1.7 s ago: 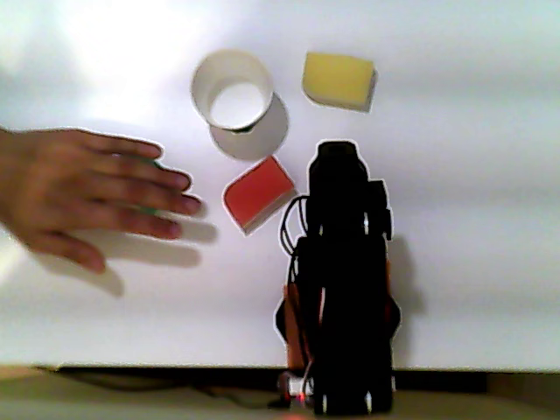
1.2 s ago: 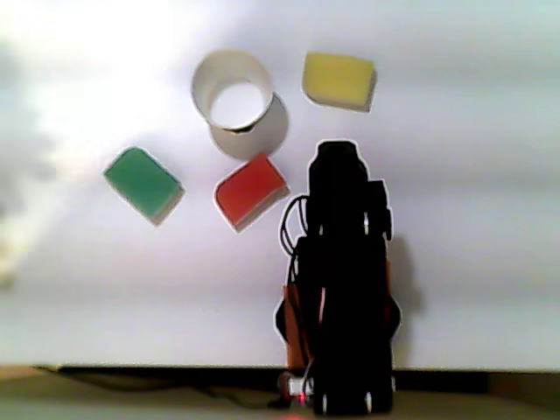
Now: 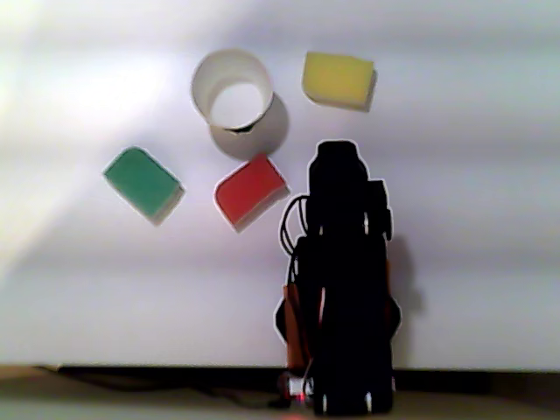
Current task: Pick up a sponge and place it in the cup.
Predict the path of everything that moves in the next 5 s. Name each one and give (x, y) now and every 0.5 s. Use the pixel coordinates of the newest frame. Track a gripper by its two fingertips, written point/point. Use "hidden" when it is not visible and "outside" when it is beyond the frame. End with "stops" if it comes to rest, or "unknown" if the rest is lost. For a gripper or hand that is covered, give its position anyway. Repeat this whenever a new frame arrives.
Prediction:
black robot gripper: (335, 168)/(335, 177) (326, 167)/(327, 176) (318, 166)/(319, 176) (291, 165)/(298, 181) (264, 163)/(276, 186) (237, 162)/(255, 192) (237, 163)/(259, 200) (236, 163)/(264, 208) (239, 166)/(267, 211) (243, 170)/(269, 212) (247, 177)/(267, 208)

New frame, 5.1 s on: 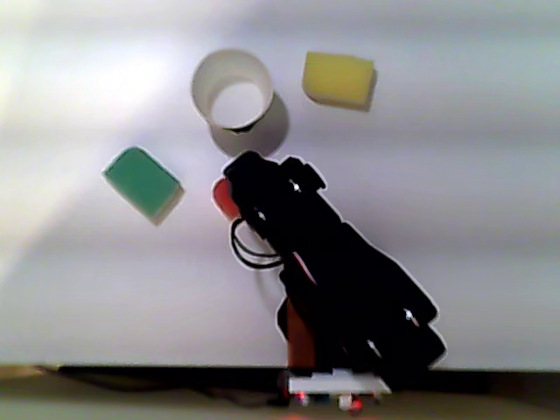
red sponge: (250, 192) (252, 201) (254, 161) (253, 124) (244, 101) (233, 95) (231, 92) stops
black robot gripper: (248, 178)/(266, 207) (249, 186)/(266, 213) (252, 145)/(266, 174) (252, 109)/(264, 137) (242, 86)/(254, 115) (230, 80)/(242, 109) (223, 72)/(241, 109) (222, 57)/(246, 107) (250, 74)/(269, 119) (308, 127)/(316, 161) (325, 158)/(328, 184)

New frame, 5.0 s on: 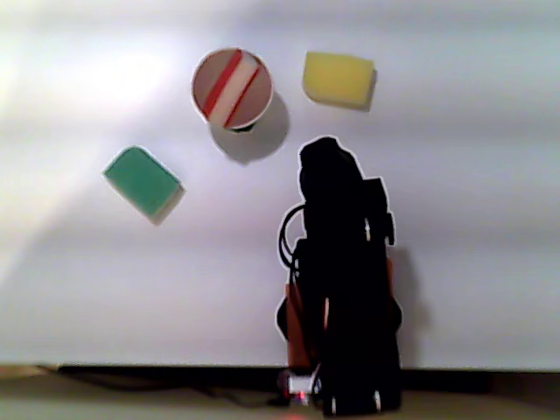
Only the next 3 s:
black robot gripper: (325, 158)/(328, 184) (335, 162)/(337, 180) (339, 164)/(340, 178) (342, 166)/(342, 176) stops

